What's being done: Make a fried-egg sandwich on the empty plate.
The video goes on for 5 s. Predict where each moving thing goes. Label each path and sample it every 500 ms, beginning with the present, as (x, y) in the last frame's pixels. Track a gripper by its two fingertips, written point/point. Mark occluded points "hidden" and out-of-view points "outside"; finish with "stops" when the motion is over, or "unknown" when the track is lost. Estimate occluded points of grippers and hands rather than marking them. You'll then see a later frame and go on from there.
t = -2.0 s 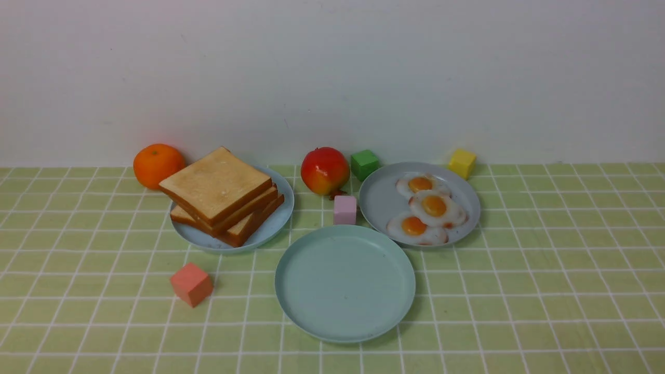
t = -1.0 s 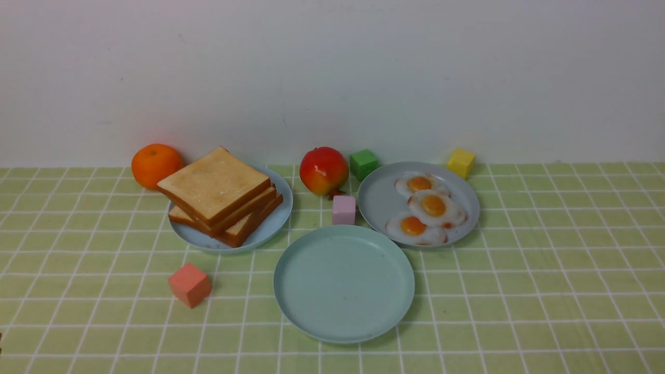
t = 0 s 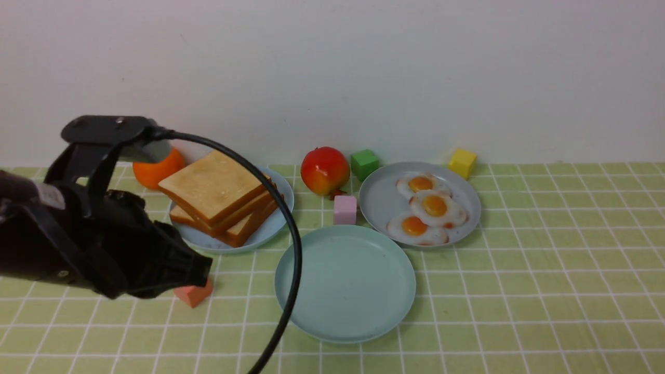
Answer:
toast slice: (215, 187) (215, 187) (215, 187) (215, 187) (215, 187) (215, 187) (216, 186) (211, 187) (304, 249) (345, 266) (344, 279)
robot's left gripper: (200, 271)/(200, 271) (228, 198)/(228, 198) (221, 183)/(234, 189) (223, 187)/(246, 199) (220, 176)/(244, 188) (227, 182)/(249, 197) (233, 196)/(246, 205) (234, 183)/(236, 184) (337, 257)/(339, 260) (367, 269)/(369, 272) (358, 256)/(378, 281)
robot's right gripper: outside outside (664, 304)/outside (662, 305)/(664, 303) (661, 306)/(664, 303) (661, 305)/(664, 302) (660, 307)/(664, 304) (656, 314)/(660, 310) outside outside outside

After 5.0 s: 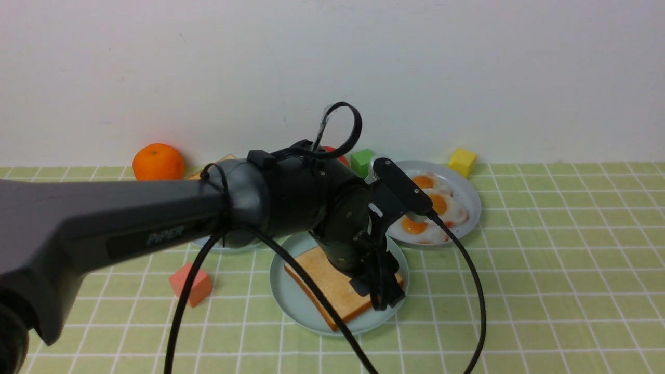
fried egg: (437, 208) (437, 208) (437, 208) (437, 208) (438, 208) (439, 208) (440, 208) (442, 207) (453, 196) (457, 166) (378, 220)
robot's left gripper: (358, 256)/(378, 281) (355, 153)/(355, 153) (174, 264)/(174, 264) (127, 293)/(127, 293) (127, 293)/(127, 293) (128, 295)/(128, 295) (128, 295)/(128, 295) (130, 297)/(130, 297) (129, 296)/(129, 296) (124, 291)/(124, 291) (106, 306)/(106, 306)
robot's right gripper: outside (576, 287)/(596, 283) (467, 220)/(486, 220) (419, 197)/(447, 195) (390, 202)/(425, 192) (397, 197)/(432, 187) (401, 203)/(435, 191) (409, 204)/(433, 193) (424, 196)/(431, 193) (428, 150)/(433, 147) (321, 209)/(326, 205)

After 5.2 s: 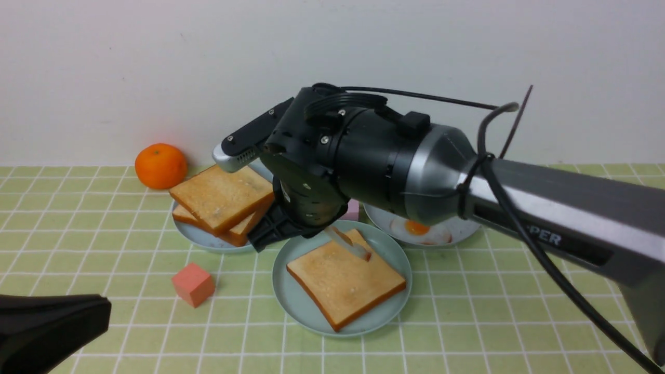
fried egg: (346, 241) (349, 251) (351, 266) (349, 276) stops
toast slice: (222, 195) (222, 195) (222, 195) (222, 195) (222, 195) (222, 195) (222, 195) (222, 195) (247, 195) (306, 205) (346, 254)
robot's left gripper: (102, 310)/(102, 311) (101, 312)/(102, 313) (99, 315)/(101, 316) (102, 323)/(105, 326) (212, 362)/(212, 362) (239, 227)/(239, 227) (235, 188)/(252, 201) (232, 199)/(249, 215) (234, 189)/(241, 195) (348, 217)/(355, 223) (365, 259)/(370, 266)
robot's right gripper: (308, 220)/(313, 216) (321, 235)/(325, 231) (317, 255)/(326, 248) (289, 227)/(327, 204) (469, 166)/(469, 166) (664, 284)/outside outside outside outside outside outside

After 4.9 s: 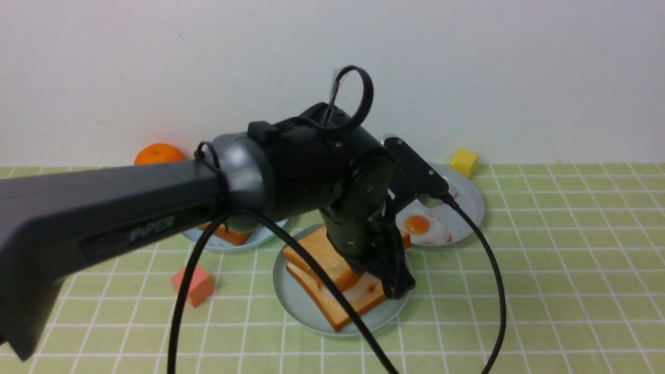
toast slice: (346, 250) (344, 267) (346, 273) stops
robot's left gripper: (366, 255)/(372, 262) (363, 273)/(368, 280) (360, 268)/(378, 290) (381, 151)/(381, 152) (116, 333)/(116, 333) outside outside stops

